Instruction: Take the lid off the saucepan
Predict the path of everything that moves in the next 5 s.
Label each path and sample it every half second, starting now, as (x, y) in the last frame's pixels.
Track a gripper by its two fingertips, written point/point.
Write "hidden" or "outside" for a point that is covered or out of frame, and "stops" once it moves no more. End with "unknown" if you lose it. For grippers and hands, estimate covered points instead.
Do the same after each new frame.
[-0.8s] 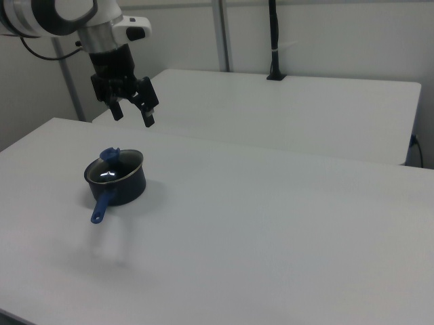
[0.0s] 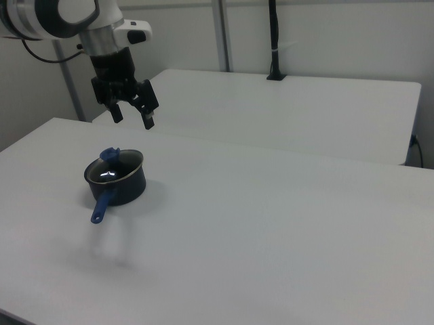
glass lid with blue knob: (113, 165) (113, 165) (113, 165) (113, 165) (113, 165) (112, 164) (112, 159) (126, 156) (156, 204) (186, 252) (192, 258)
gripper: (150, 127)/(121, 122) (157, 135)/(126, 132) (126, 141)/(105, 134) (119, 154)/(101, 147) (123, 154)/(105, 148) (121, 159)/(104, 155) (120, 156)/(109, 153) (143, 148)/(127, 147) (194, 228)/(177, 225) (204, 251)/(185, 249) (190, 167)/(169, 160)

